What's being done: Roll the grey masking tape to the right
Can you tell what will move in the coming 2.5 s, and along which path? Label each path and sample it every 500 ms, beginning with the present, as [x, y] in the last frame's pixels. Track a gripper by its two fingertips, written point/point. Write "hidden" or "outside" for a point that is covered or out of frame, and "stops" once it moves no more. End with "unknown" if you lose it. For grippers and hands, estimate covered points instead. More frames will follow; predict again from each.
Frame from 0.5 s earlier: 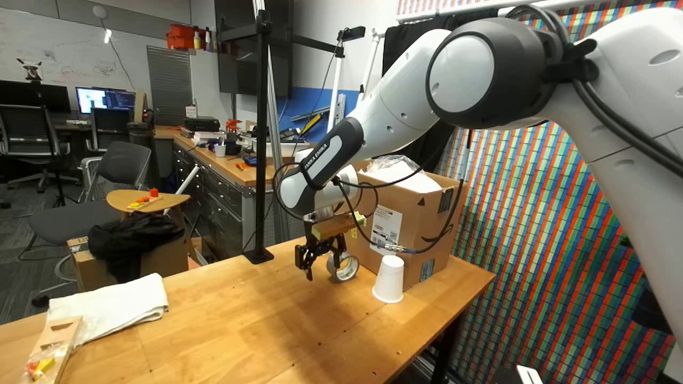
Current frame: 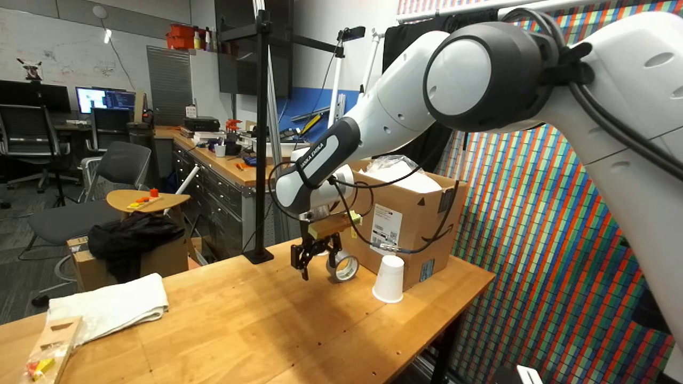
gripper: [333, 267]/[308, 279] [327, 265]/[303, 277] [336, 262]/[312, 273] [347, 256]/[324, 266] [321, 265]/[297, 276] [302, 269]/[274, 280]

